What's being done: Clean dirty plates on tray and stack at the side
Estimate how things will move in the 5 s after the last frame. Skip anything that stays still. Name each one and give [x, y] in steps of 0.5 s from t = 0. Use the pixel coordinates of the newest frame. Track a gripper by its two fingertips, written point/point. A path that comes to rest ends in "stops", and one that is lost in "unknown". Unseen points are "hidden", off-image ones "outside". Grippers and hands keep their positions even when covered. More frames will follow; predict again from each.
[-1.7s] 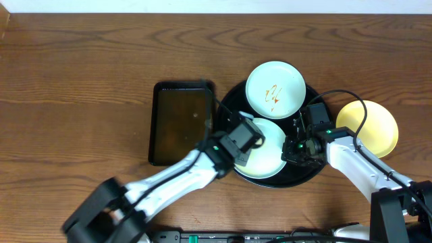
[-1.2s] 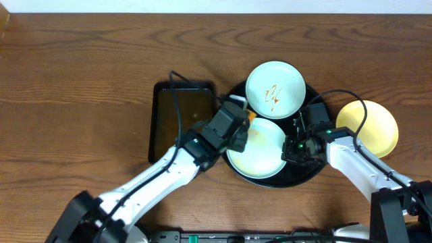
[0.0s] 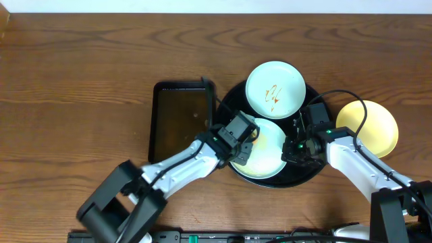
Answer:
pale green plate with smeared sauce: [257, 148] [257, 147] [252, 144] [260, 140] [283, 132] [304, 130] [311, 132] [312, 126] [312, 126] [329, 128] [349, 128]
green and orange sponge: [248, 139] [218, 125] [193, 116] stops
robot's left gripper: [239, 146]/[241, 147] [220, 129]/[221, 129] [188, 122]/[189, 122] stops
robot's right gripper: [285, 157]/[285, 157] [286, 153]/[286, 153] [280, 152]/[280, 152] [291, 142]/[291, 142] [316, 135]/[316, 135] [334, 127]/[334, 127] [330, 118]/[330, 118] [333, 114]/[333, 114] [334, 114]/[334, 114] [354, 117]/[354, 117] [401, 126]/[401, 126]

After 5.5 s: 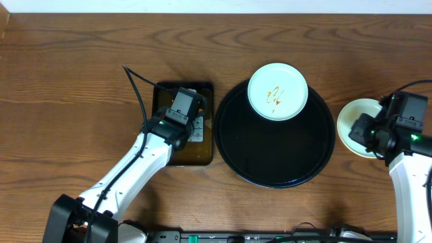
pale green plate with sauce squiggle: [277, 92] [277, 92] [277, 92] [277, 92] [275, 92] [275, 92] [271, 100] [266, 114] [256, 129] [251, 134] [250, 134]
green and orange sponge: [194, 117] [194, 117] [194, 117] [194, 117] [194, 117] [194, 117] [194, 117] [201, 119] [239, 127] [261, 139] [254, 135]
robot's left gripper: [188, 124]/[190, 124] [188, 124]/[190, 124] [188, 124]/[190, 124] [188, 124]/[190, 124] [188, 124]/[190, 124] [188, 124]/[190, 124] [188, 124]/[190, 124] [192, 122]/[193, 122] [234, 123]/[235, 123] [258, 141]/[260, 141] [253, 140]/[254, 141]
robot's right gripper: [353, 127]/[361, 131] [320, 113]/[338, 119] [309, 97]/[327, 103] [300, 107]/[310, 110] [297, 102]/[304, 104] [299, 101]/[306, 103] [299, 106]/[299, 106] [295, 126]/[295, 126] [281, 136]/[281, 136] stops

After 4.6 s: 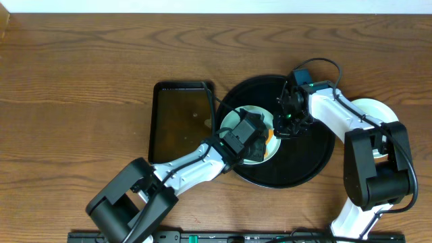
pale green plate with sauce squiggle: [250, 134] [250, 134] [250, 136] [248, 134] [251, 119] [268, 110] [281, 105] [277, 105] [275, 105] [295, 104] [334, 108]
green and orange sponge: [263, 142] [252, 134] hidden [223, 127] hidden hidden hidden hidden hidden hidden hidden
robot's left gripper: [259, 143]/[260, 144] [248, 136]/[249, 136] [235, 126]/[236, 126] [213, 126]/[214, 126] [192, 126]/[194, 126] [192, 126]/[194, 126] [193, 125]/[194, 125] [186, 123]/[187, 123] stops
robot's right gripper: [278, 137]/[278, 137] [278, 137]/[278, 137] [277, 138]/[277, 138] [275, 130]/[275, 130] [277, 117]/[277, 117] [299, 105]/[299, 105] [315, 101]/[315, 101] [303, 102]/[303, 102] [298, 100]/[298, 100] [318, 100]/[318, 100] [370, 112]/[370, 112]

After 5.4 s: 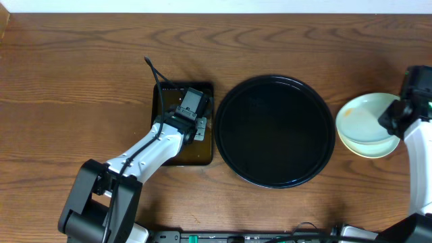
pale green plate with sauce squiggle: [370, 118] [381, 136] [369, 128] stops
robot's left gripper: [187, 123]/[188, 123] [185, 121]/[191, 123] [183, 124]/[191, 125] [183, 117]/[197, 120] [190, 122]/[191, 122] [177, 119]/[196, 122] [180, 125]/[192, 127] [176, 123]/[192, 125] [177, 107]/[199, 109] [179, 112]/[197, 113] [182, 114]/[198, 115]
robot's right gripper: [406, 128]/[406, 128] [397, 126]/[410, 137] [371, 129]/[385, 139] [368, 129]/[382, 139] stops

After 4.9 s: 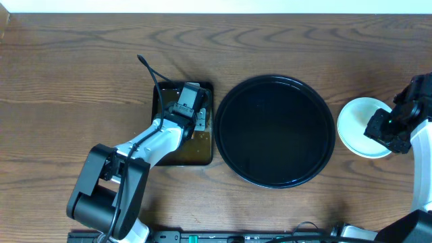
robot's left gripper: [182, 113]/[198, 114] [189, 115]/[190, 115] [179, 111]/[196, 111] [187, 111]/[189, 111] [183, 120]/[192, 120] [179, 119]/[193, 120] [186, 103]/[195, 103] [188, 112]/[196, 112] [182, 108]/[199, 109] [158, 130]/[185, 130] [135, 161]/[162, 154]
robot's right gripper: [367, 132]/[381, 140] [367, 132]/[381, 140] [367, 132]/[381, 140] [367, 132]/[381, 140] [367, 133]/[381, 141] [367, 133]/[381, 141] [367, 133]/[381, 141] [367, 133]/[381, 141] [366, 133]/[381, 142] [335, 121]/[358, 131] [307, 127]/[340, 132]

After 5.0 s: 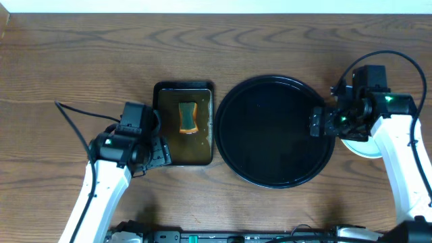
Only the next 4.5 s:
robot's left gripper: [135, 161]/[162, 154] [125, 162]/[155, 156] [121, 167]/[152, 162] [121, 167]/[152, 162] [121, 168]/[152, 162] [121, 168]/[152, 162] [121, 168]/[152, 162] [121, 168]/[152, 162] [121, 168]/[152, 162] [116, 171]/[146, 163]
robot's right gripper: [307, 127]/[340, 132] [319, 145]/[356, 148] [327, 164]/[367, 165] [325, 171]/[365, 173] [327, 156]/[369, 154] [321, 136]/[362, 131] [309, 140]/[345, 136] stops

